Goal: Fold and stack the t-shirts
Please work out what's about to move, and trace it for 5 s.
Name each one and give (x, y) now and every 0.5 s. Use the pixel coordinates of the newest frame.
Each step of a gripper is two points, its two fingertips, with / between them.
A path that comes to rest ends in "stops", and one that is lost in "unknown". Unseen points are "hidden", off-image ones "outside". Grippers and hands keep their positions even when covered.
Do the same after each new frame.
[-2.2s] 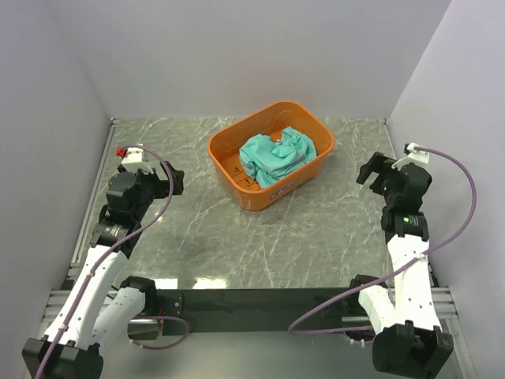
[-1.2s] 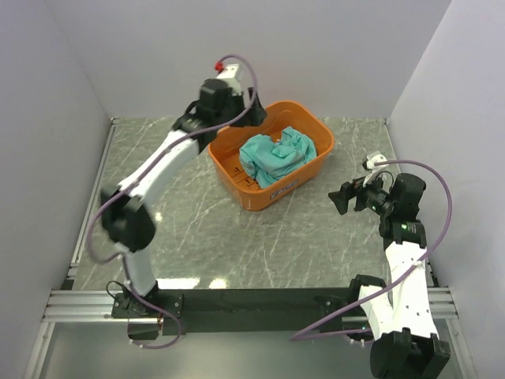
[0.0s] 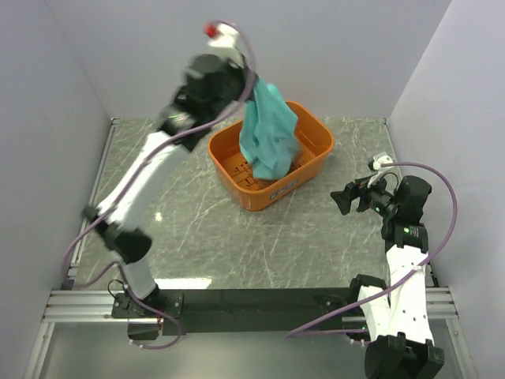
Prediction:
teal t-shirt: (268, 133) (186, 144) (200, 194) (221, 182) (209, 196) (197, 214) stops
orange plastic basket: (271, 155) (271, 155) (271, 155) (271, 155) (271, 155) (284, 153) (323, 150) (366, 154) (379, 145) stops
robot's left gripper: (258, 76)/(258, 76) (151, 51)/(151, 51) (199, 133)/(199, 133) (197, 178)/(197, 178) (180, 200)/(180, 200) (171, 202)/(171, 202) (172, 202)/(172, 202) (173, 202)/(173, 202) (176, 203)/(176, 203) (177, 203)/(177, 203) (182, 202)/(182, 202)
robot's right gripper: (332, 192)/(354, 181) (331, 192)/(353, 181) (323, 201)/(341, 186) (312, 198)/(317, 169) (282, 191)/(275, 167) (282, 181)/(281, 176) (294, 167)/(294, 166) (318, 142)/(319, 141) (336, 126)/(338, 126) (334, 123)/(349, 120) (313, 119)/(334, 109)

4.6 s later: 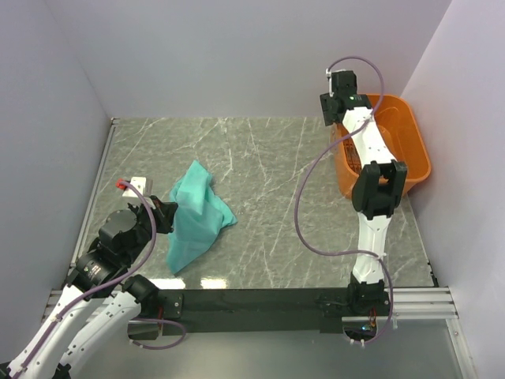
teal t-shirt: (196, 215) (197, 215) (206, 216) (221, 218) (220, 221) (229, 208) (245, 192) (257, 198) (292, 219) (304, 233) (292, 231)
robot's left gripper: (177, 203)/(177, 203) (185, 201)/(185, 201) (201, 194)/(201, 194) (214, 188)/(214, 188) (215, 184)/(215, 184) (206, 184)/(206, 184) (213, 153)/(213, 153) (221, 155)/(221, 155) (203, 171)/(203, 171) (227, 195)/(235, 201) (244, 242)/(256, 253)
robot's right gripper: (332, 121)/(350, 116) (306, 136)/(326, 122) (287, 223)/(290, 200) (252, 228)/(250, 208) (241, 229)/(241, 224) (245, 208)/(245, 208) (293, 136)/(293, 136) (302, 144)/(302, 144) (334, 169)/(334, 169) (304, 165)/(304, 165) (306, 158)/(306, 158)

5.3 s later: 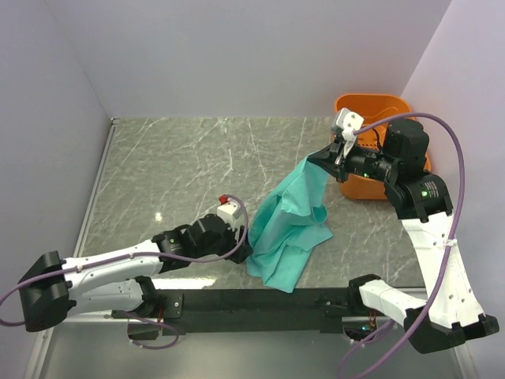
teal t-shirt: (290, 228) (290, 228) (285, 225) (274, 216) (257, 206) (260, 225) (253, 224) (247, 213) stops
robot's left gripper: (236, 242)/(253, 251) (237, 259)/(251, 266) (249, 267)/(249, 267) (223, 223)/(223, 223) (149, 182)/(149, 182) (112, 159)/(112, 159) (177, 162)/(177, 162) (168, 174)/(168, 174) (171, 168)/(171, 168) stops
robot's right gripper: (308, 156)/(308, 156) (311, 155)/(311, 155) (312, 154)/(312, 154) (317, 146)/(317, 146) (363, 149)/(363, 149) (370, 145)/(370, 145) (288, 146)/(288, 146) (270, 139)/(272, 139) (276, 148)/(285, 141) (274, 172)/(285, 169) (275, 176)/(284, 175)

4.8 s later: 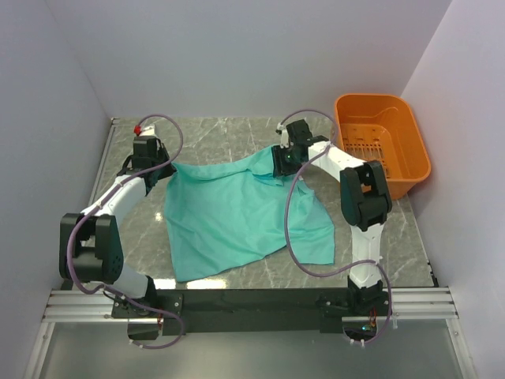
teal t-shirt: (247, 212) (247, 212) (247, 212) (247, 212) (247, 212) (247, 212) (247, 212) (247, 212) (241, 207) (235, 205) (231, 202)
robot's left gripper: (172, 167)/(172, 167) (173, 167)/(173, 167) (173, 167)/(173, 167) (173, 167)/(173, 167) (173, 167)/(173, 167) (173, 166)/(173, 166) (174, 166)/(174, 166) (174, 166)/(174, 166) (159, 158)/(159, 158) (151, 166)/(151, 166) (133, 162)/(145, 155)
robot's right gripper: (274, 177)/(284, 175) (275, 177)/(281, 176) (285, 164)/(285, 164) (290, 169)/(294, 168) (285, 183)/(291, 180) (286, 183)/(293, 180) (288, 186)/(290, 185) (293, 178)/(293, 178) (287, 131)/(287, 131) (274, 124)/(274, 124) (261, 107)/(275, 113)

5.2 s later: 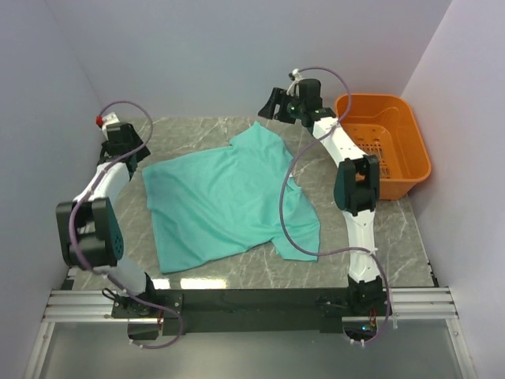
robot's left gripper: (129, 158)/(143, 149) (169, 193)/(185, 184) (171, 253)/(185, 237) (164, 263)/(178, 246) (165, 262)/(179, 245) (165, 261)/(179, 245) (181, 258)/(194, 248) (186, 278)/(199, 271) (182, 277)/(195, 268) (182, 280)/(194, 270) (189, 280)/(190, 279)
robot's right gripper: (258, 114)/(272, 117) (293, 208)/(297, 190) (308, 243)/(307, 225) (314, 251)/(310, 235) (316, 265)/(311, 253) (324, 241)/(324, 240) (334, 239)/(334, 239) (333, 226)/(333, 226) stops

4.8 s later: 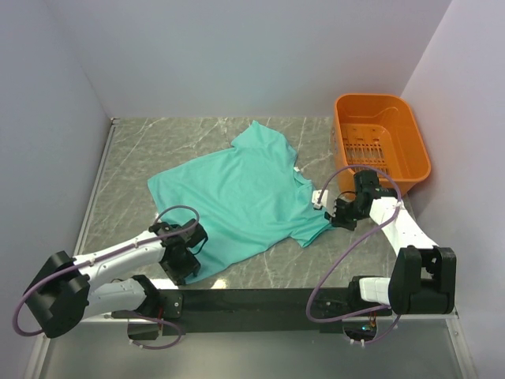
teal t-shirt: (237, 201) (238, 199) (239, 171) (237, 88) (244, 148) (251, 200) (252, 209) stops
robot's left gripper: (184, 283)/(194, 275) (197, 261)/(197, 261) (178, 188)/(178, 188) (131, 50)/(131, 50) (179, 203)/(179, 203) (190, 244)/(190, 244) (178, 236)/(193, 226) (162, 185)/(180, 172) (157, 165)/(169, 154) (161, 163)/(172, 153) (163, 172)/(172, 163)
robot's right gripper: (333, 225)/(333, 225) (331, 223)/(331, 223) (309, 157)/(309, 157) (338, 25)/(338, 25) (315, 191)/(315, 191) (329, 247)/(329, 247) (328, 240)/(330, 223) (294, 150)/(302, 144) (282, 125)/(293, 122) (284, 126)/(296, 124) (288, 135)/(302, 132)

